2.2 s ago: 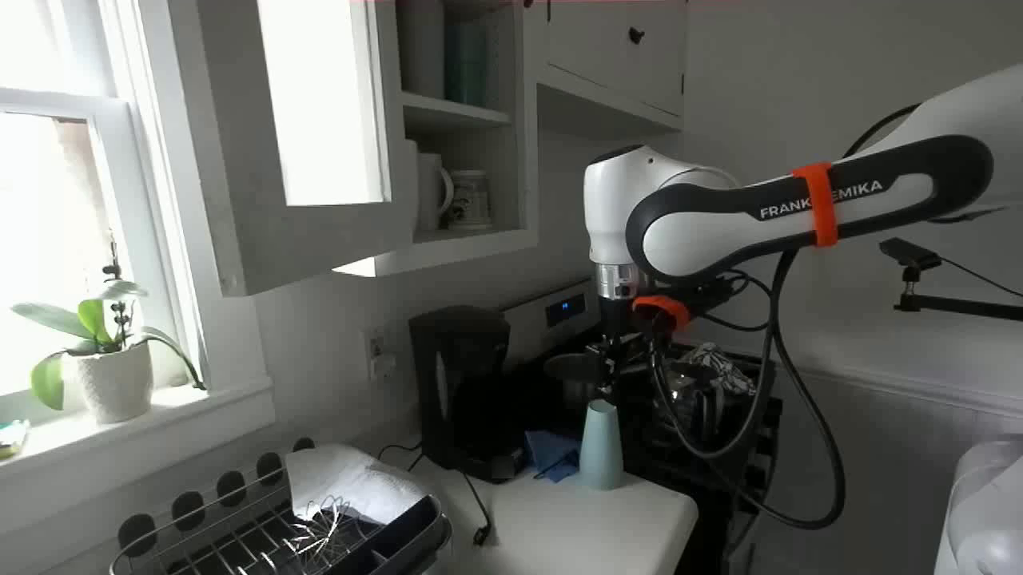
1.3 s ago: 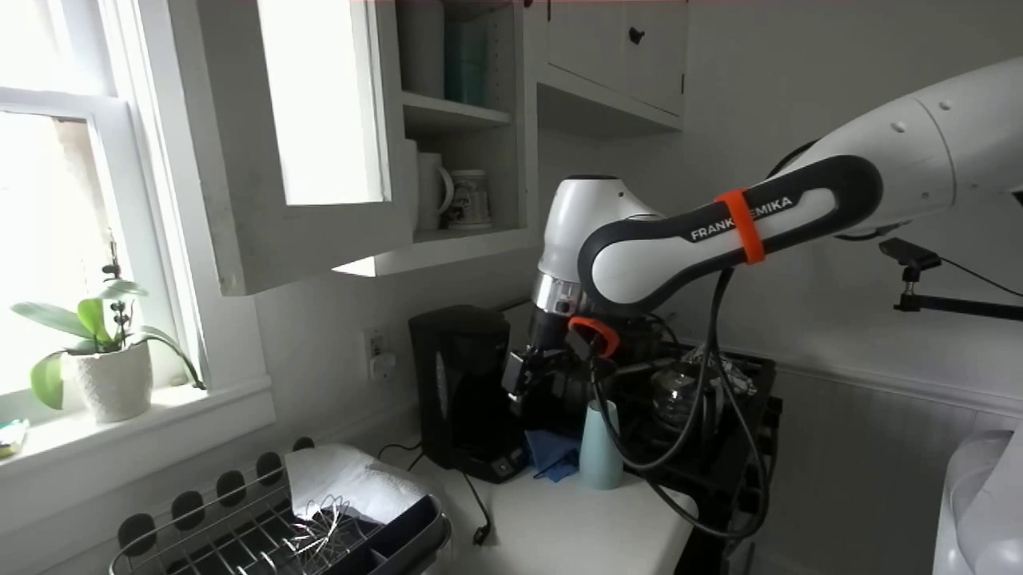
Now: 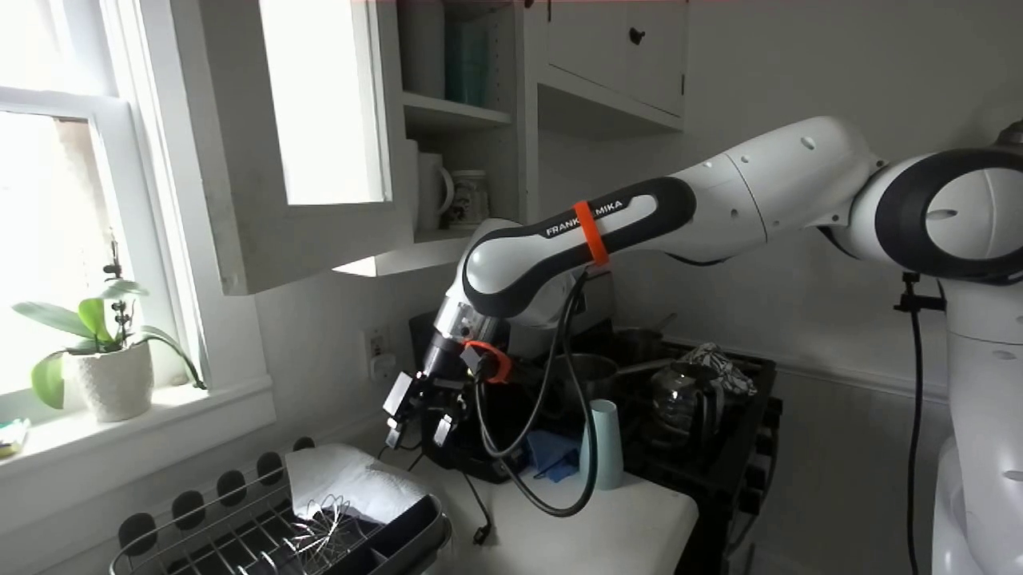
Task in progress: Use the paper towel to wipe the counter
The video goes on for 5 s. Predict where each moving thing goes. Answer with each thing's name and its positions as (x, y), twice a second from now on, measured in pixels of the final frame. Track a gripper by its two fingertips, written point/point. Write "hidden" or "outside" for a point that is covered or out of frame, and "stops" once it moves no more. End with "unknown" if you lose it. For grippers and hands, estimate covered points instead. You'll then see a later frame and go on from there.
white paper towel: (358, 484) (358, 484) (358, 484) (358, 484) (358, 484) (358, 484) (359, 485) (360, 487) (360, 484) (378, 488) (406, 486)
gripper: (439, 444)/(395, 446) (424, 464)/(378, 464) (392, 484)/(343, 479) (361, 503)/(321, 498) (342, 507)/(330, 505) (338, 505)/(326, 503) (340, 519)/(310, 515) (328, 516)/(327, 516) (338, 489)/(337, 489) (383, 499)/(382, 499) (416, 461)/(416, 461)

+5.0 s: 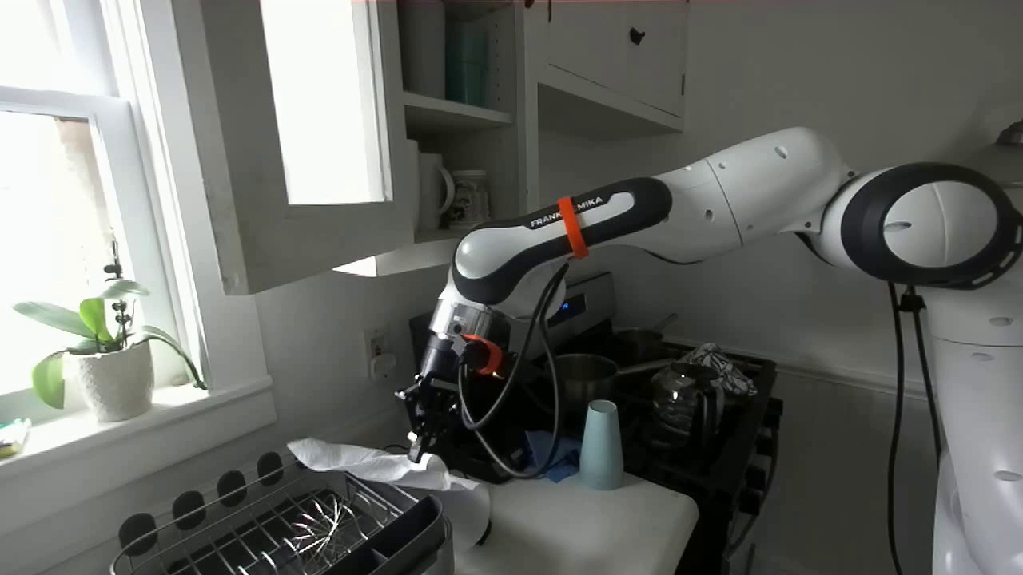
white paper towel: (406, 486) (434, 479) (462, 472) (487, 466) (488, 458) (521, 449) (573, 451) (599, 443) (616, 422) (631, 400) (648, 387)
gripper: (416, 461)/(416, 461) (474, 448)/(473, 448) (498, 432)/(497, 432) (525, 410)/(524, 410) (510, 398)/(510, 398) (540, 376)/(540, 377) (591, 350)/(590, 350) (597, 349)/(596, 349) (607, 343)/(607, 343) (637, 312)/(636, 312) (645, 298)/(645, 299)

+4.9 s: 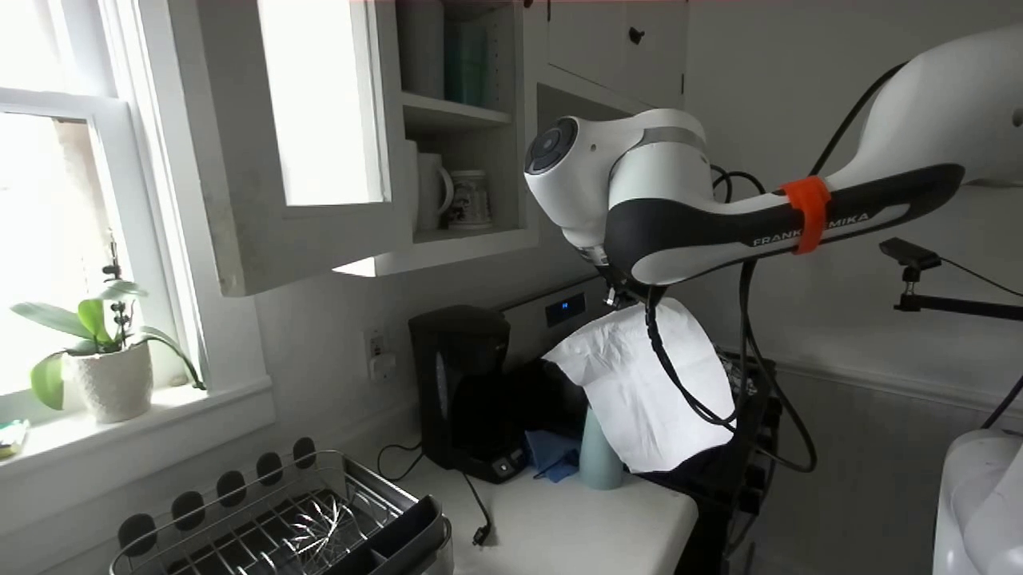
white paper towel: (646, 385) (632, 409) (611, 431) (590, 450) (567, 466) (564, 522) stops
gripper: (647, 296)/(647, 297) (617, 327)/(617, 328) (590, 361)/(590, 361) (564, 375)/(560, 380) (550, 379)/(526, 404) (538, 375)/(494, 404) (534, 369)/(484, 389) (544, 377)/(494, 393) (560, 437)/(516, 454) (561, 442)/(517, 459) (568, 486)/(525, 507)

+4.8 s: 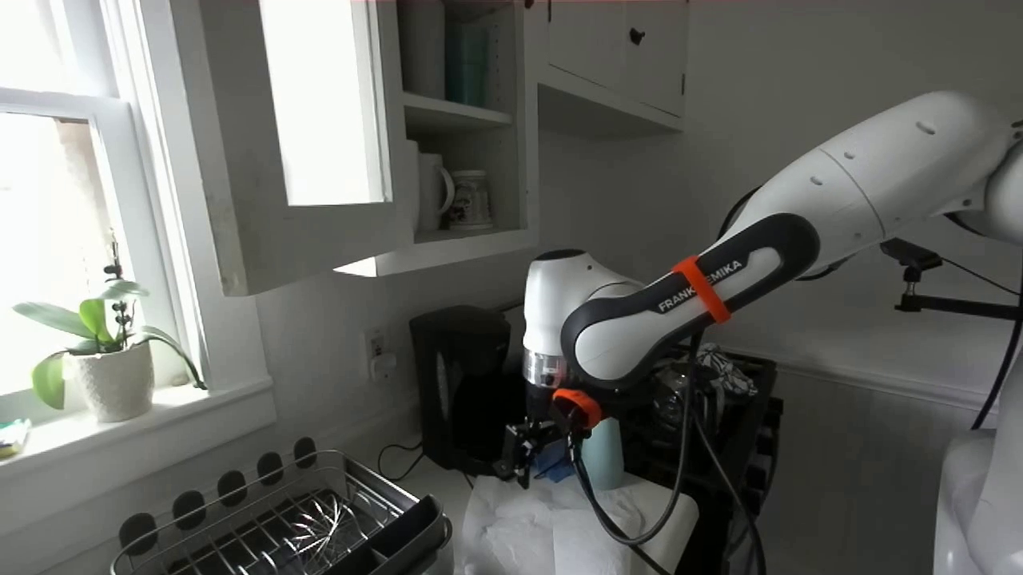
white paper towel: (564, 525) (564, 525) (568, 526) (578, 528) (589, 530) (583, 533) (539, 538) (501, 545) (482, 549) (495, 547) (518, 543)
gripper: (568, 464)/(524, 483) (560, 511)/(518, 530) (568, 534)/(526, 554) (566, 531)/(540, 543) (572, 524)/(567, 526) (572, 528)/(571, 528) (533, 547)/(532, 548) (490, 561)/(489, 561) (450, 547)/(450, 547) (461, 549)/(460, 549) (522, 542)/(521, 542)

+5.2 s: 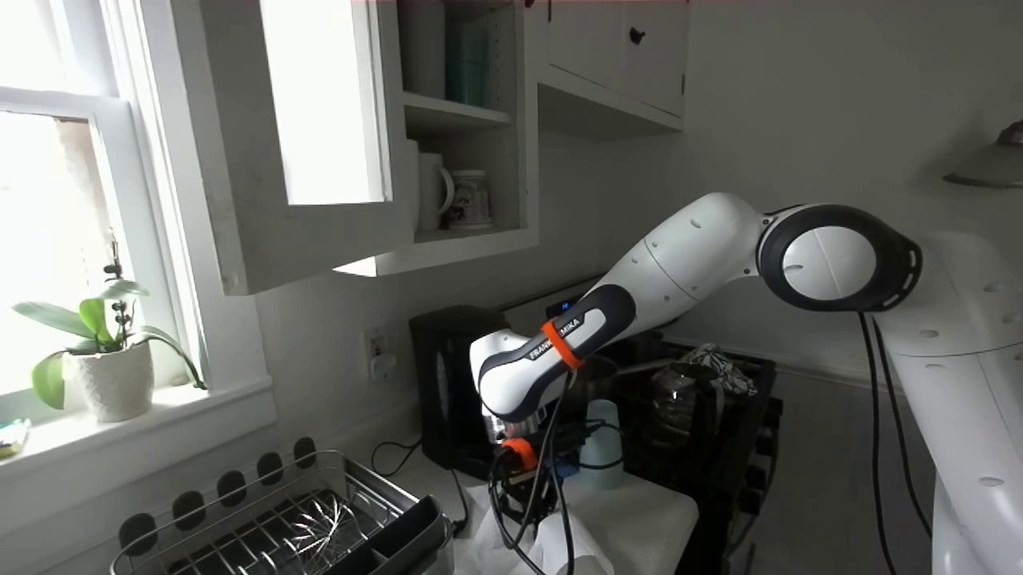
white paper towel: (527, 541) (572, 521) (582, 506) (544, 508) (506, 510) (492, 515) (495, 521) (497, 527) (502, 532) (513, 538) (558, 551)
gripper: (542, 541)/(541, 541) (589, 521)/(588, 522) (589, 503)/(588, 503) (539, 493)/(538, 493) (498, 499)/(497, 499) (466, 504)/(465, 504) (473, 529)/(472, 529) (517, 538)/(516, 538) (524, 540)/(523, 540) (539, 555)/(538, 555) (606, 565)/(605, 565)

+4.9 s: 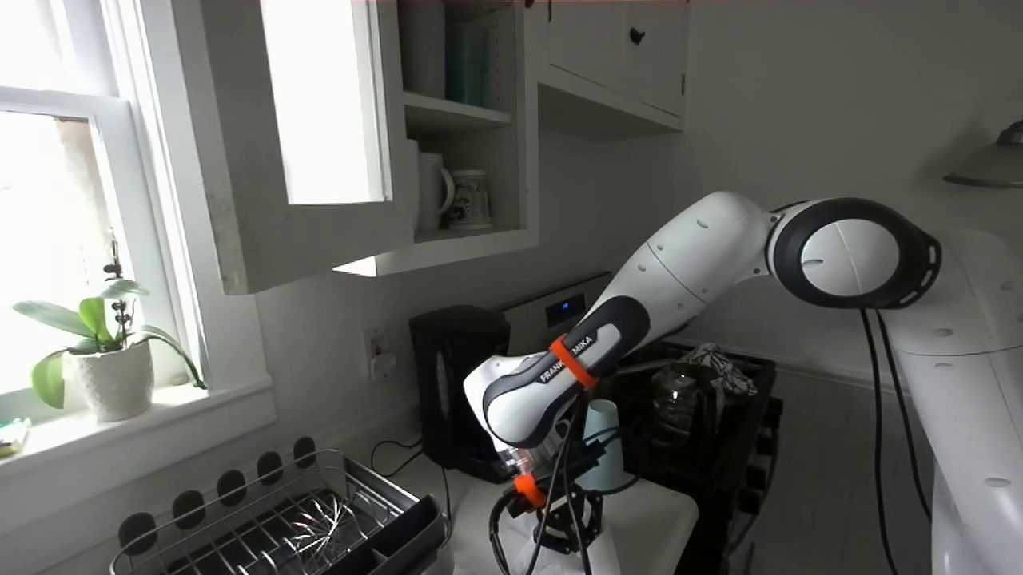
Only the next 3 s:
white paper towel: (553, 551) (591, 554) (578, 538) (563, 521) (549, 520) (537, 523) (526, 525)
gripper: (597, 565)/(596, 565) (638, 548)/(637, 549) (618, 524)/(617, 524) (565, 504)/(565, 504) (538, 505)/(536, 505) (554, 484)/(528, 488) (579, 443)/(535, 465)

